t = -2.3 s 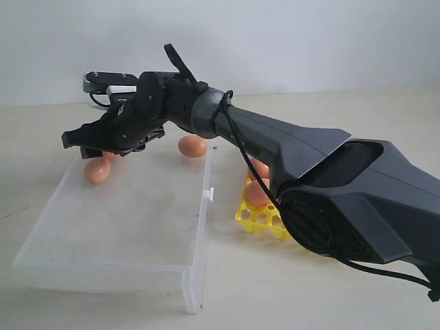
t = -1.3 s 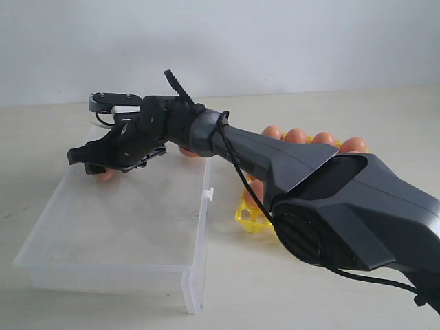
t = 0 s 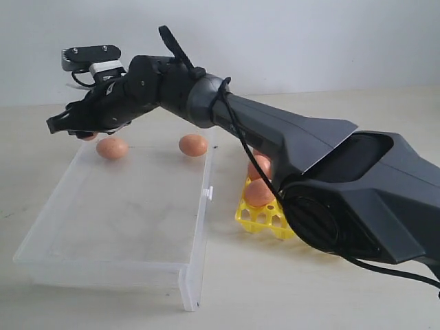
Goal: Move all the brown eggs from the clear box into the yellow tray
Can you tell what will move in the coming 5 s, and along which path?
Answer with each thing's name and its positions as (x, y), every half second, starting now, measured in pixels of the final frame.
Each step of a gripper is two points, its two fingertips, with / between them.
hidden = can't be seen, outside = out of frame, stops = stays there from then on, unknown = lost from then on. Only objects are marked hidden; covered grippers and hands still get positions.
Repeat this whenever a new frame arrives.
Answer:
brown egg: (87, 129) (88, 102) (184, 102) (304, 143) (300, 168) (298, 170) (298, 172) (294, 184) (280, 188) (280, 188) (286, 183)
robot's right gripper: (72, 127)/(100, 120) (71, 100)/(100, 91) (170, 118)/(202, 102) (286, 156)/(317, 143) (283, 182)/(313, 169) (282, 180)/(311, 165) (282, 177)/(310, 161) (280, 191)/(307, 174) (268, 197)/(293, 179) (269, 197)/(297, 178) (273, 191)/(304, 173)

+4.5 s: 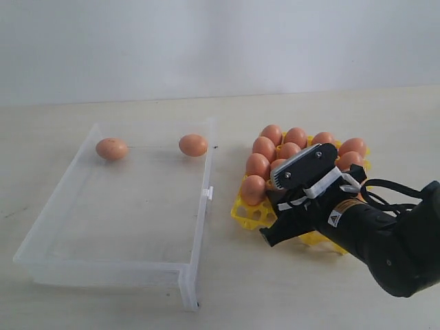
robot's right gripper: (269, 197)/(297, 178) (273, 191)/(304, 173) (273, 201)/(304, 182) (274, 203)/(309, 182) (273, 198)/(309, 179) (271, 165)/(309, 150) (270, 127)/(311, 115) (266, 84)/(267, 84) (215, 111)/(215, 111) (180, 142)/(183, 139) (167, 156)/(192, 136)

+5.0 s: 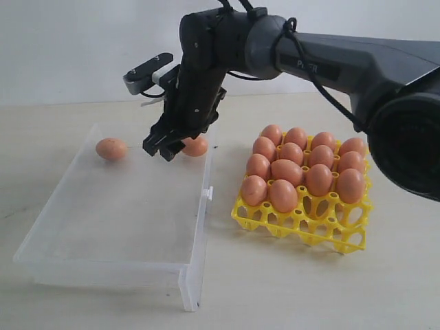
brown egg: (193, 145) (194, 145) (194, 145) (192, 149) (202, 146) (229, 124) (256, 101) (328, 130) (323, 162) (322, 174) (320, 183)
brown egg: (111, 149) (111, 149) (112, 149) (119, 146) (124, 144) (122, 146) stops
clear plastic box: (124, 208) (124, 208) (125, 207) (130, 206) stops
robot's right gripper: (167, 156)/(192, 136) (178, 158)/(200, 135) (181, 152)/(202, 130) (180, 163)/(200, 145) (179, 161)/(198, 145) (137, 90)/(162, 74) (203, 102)/(234, 84) (305, 132)/(340, 118) (303, 170)/(335, 156) (300, 180)/(330, 166) (299, 190)/(328, 175)

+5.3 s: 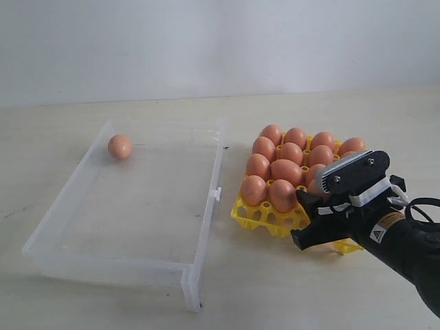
brown egg: (283, 196) (281, 194) (278, 192) (276, 190) stops
brown egg: (320, 190) (318, 189) (315, 188) (312, 188) (308, 191) (307, 195) stops
yellow egg tray: (304, 192) (302, 190) (299, 188) (297, 187) stops
robot's right gripper: (299, 196)/(328, 181) (299, 196)/(328, 181) (299, 195)/(327, 180) (292, 192)/(319, 177) (287, 195)/(322, 180) (289, 151)/(328, 142) (287, 89)/(302, 87) (230, 52)/(233, 51) (148, 71)/(182, 65) (108, 126)/(140, 123) (105, 138)/(134, 135)

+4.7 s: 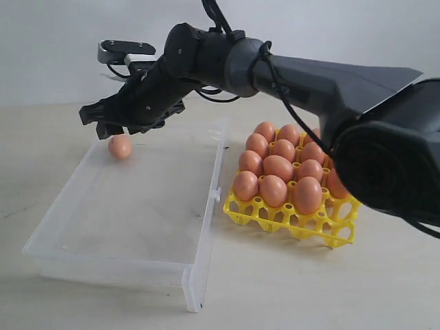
brown egg: (273, 190) (273, 190) (273, 190) (273, 190) (277, 192) (294, 197) stops
brown egg: (307, 195) (307, 195) (307, 195) (307, 195) (311, 196) (329, 197) stops
brown egg: (120, 147) (120, 147) (120, 147) (120, 147) (124, 149) (141, 158) stops
clear plastic box: (133, 206) (133, 206) (133, 206) (133, 206) (138, 209) (158, 223) stops
yellow egg tray: (295, 188) (295, 188) (295, 188) (295, 188) (298, 188) (311, 191) stops
robot's right gripper: (102, 133)/(132, 129) (113, 151)/(140, 147) (114, 152)/(140, 150) (124, 184)/(149, 180) (148, 227)/(172, 222) (168, 261)/(190, 256) (153, 199)/(178, 192) (131, 150)/(162, 145) (125, 147)/(156, 145) (128, 152)/(158, 151) (133, 162)/(162, 161)

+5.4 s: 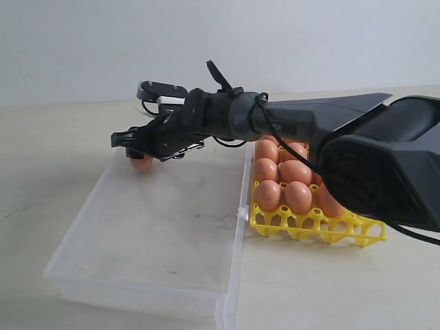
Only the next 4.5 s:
brown egg: (142, 159) (137, 155) (139, 155) (124, 137) (241, 141) (352, 146) (372, 164) (369, 178) (359, 178) (357, 173)
robot's right gripper: (129, 151)/(158, 151) (126, 148)/(154, 150) (128, 148)/(153, 149) (111, 130)/(139, 127) (204, 110)/(235, 99) (333, 154)/(369, 149) (352, 168)/(390, 163) (349, 184)/(386, 177) (336, 177)/(371, 170) (332, 174)/(365, 168)

